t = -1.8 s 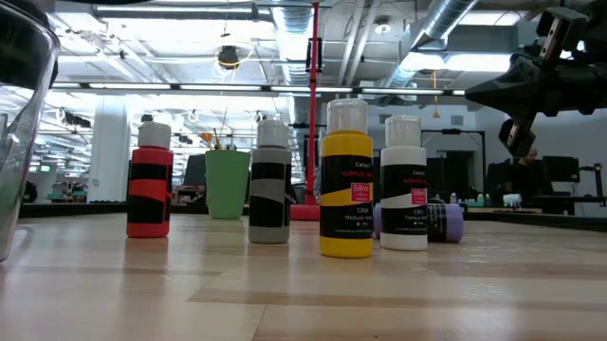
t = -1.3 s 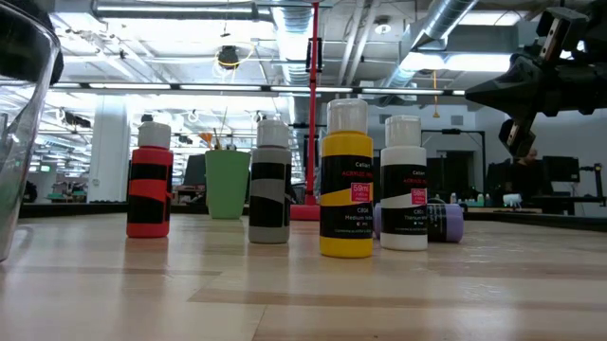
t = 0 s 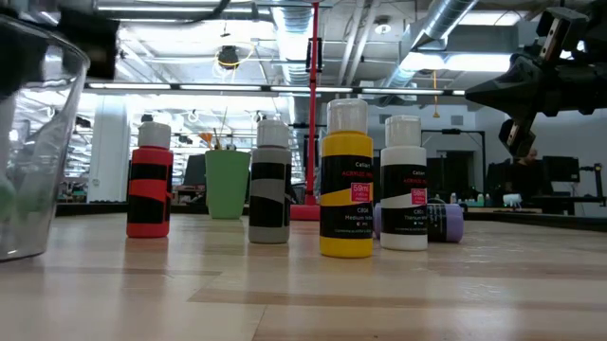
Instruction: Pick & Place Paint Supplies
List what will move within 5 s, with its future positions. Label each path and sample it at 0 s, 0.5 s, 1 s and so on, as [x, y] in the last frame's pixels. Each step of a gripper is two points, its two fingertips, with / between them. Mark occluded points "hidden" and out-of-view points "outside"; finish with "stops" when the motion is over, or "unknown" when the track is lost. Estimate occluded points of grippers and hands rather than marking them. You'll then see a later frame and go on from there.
large green paint bottle: [7, 194] [14, 97] [34, 106] [34, 102] [34, 102] [34, 102] [34, 102] [33, 100] [38, 89] [46, 76] [44, 95]
clear plastic bin: [34, 135] [34, 135] [34, 135] [36, 135] [36, 135] [36, 135] [36, 135] [36, 135] [38, 136] [40, 136] [56, 139]
robot's left gripper: outside outside [38, 24]/outside [45, 12]/outside [75, 9]/outside outside outside outside outside outside [101, 15]/outside

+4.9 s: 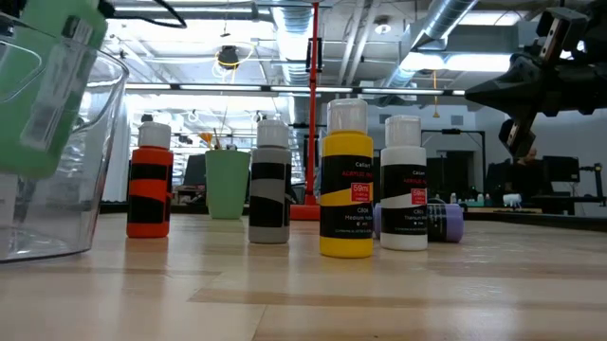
large green paint bottle: [45, 86] [42, 119] [37, 127] [31, 123] [28, 121] [28, 122] [22, 123] stops
red paint bottle: [150, 181] [150, 181] [150, 181] [150, 181] [150, 181] [150, 181] [150, 181] [152, 174] [167, 124] [154, 51] hidden
robot's left gripper: outside [98, 41]/[77, 22] [103, 49]/[68, 18] outside [178, 24]/outside [195, 115]/[169, 99] [183, 143]/[154, 132] [179, 142]/[159, 134] [180, 128]/[167, 122] outside outside

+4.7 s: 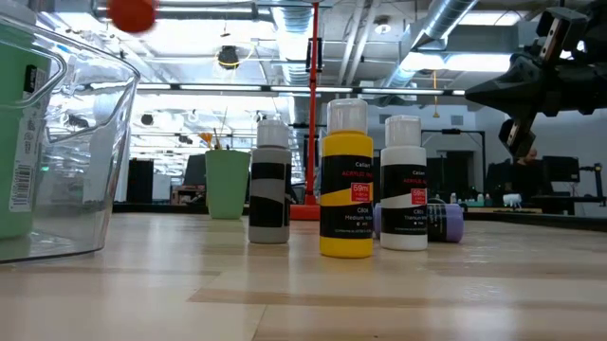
robot's left gripper: outside outside outside outside outside outside outside outside [261, 46]/[244, 27] [289, 92]/[268, 76] [289, 134]/[266, 126]

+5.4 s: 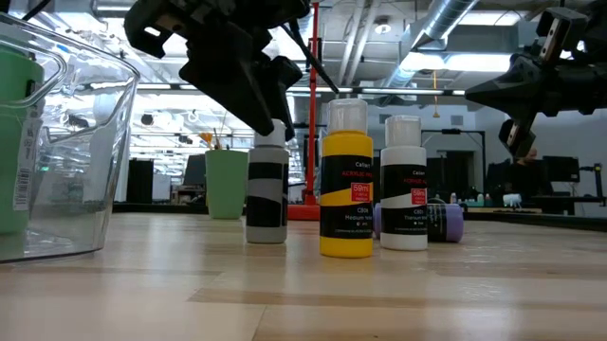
grey paint bottle: [267, 183] [267, 130] hidden hidden [29, 101] [25, 141] [20, 181] [17, 213] [22, 214] [26, 214] [27, 214]
robot's left gripper: [289, 138]/[270, 132] [278, 97]/[267, 90] outside outside [50, 65]/[24, 51] [45, 77]/[5, 57] [73, 46]/[35, 20] [231, 7]/outside [335, 22]/outside [361, 106]/[349, 77] [363, 121]/[350, 97]

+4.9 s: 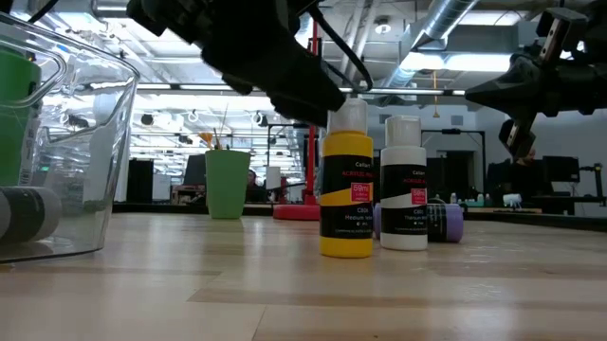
grey paint bottle: [27, 214] [27, 214] [27, 214] [27, 214] [27, 214] [27, 214] [39, 216] [45, 218] stops
yellow paint bottle: [346, 180] [350, 174] [280, 57] hidden hidden hidden [3, 118] [26, 132] [55, 150] [46, 158] [50, 162]
robot's left gripper: [360, 128]/[344, 103] [360, 115]/[353, 103] outside outside outside outside outside [73, 59]/[41, 44] [85, 83]/[56, 69] [90, 81]/[52, 60] [119, 19]/outside

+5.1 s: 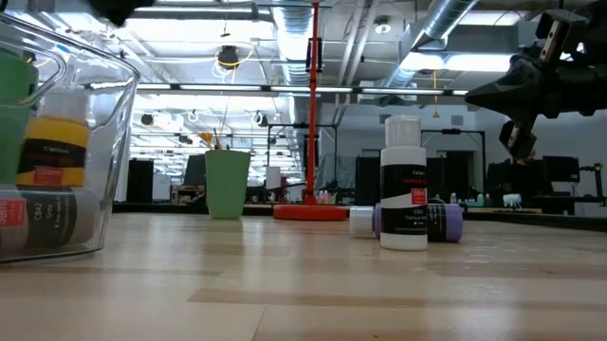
white paint bottle: [404, 184] [404, 184] [404, 184] [404, 184] [404, 184] [404, 184] [345, 133] [211, 14] hidden hidden [9, 76]
robot's left gripper: outside [289, 7]/outside [396, 17]/outside [406, 92]/[412, 65] [418, 129]/[425, 110] [415, 137]/[419, 124] [416, 105]/[417, 97] outside outside outside outside

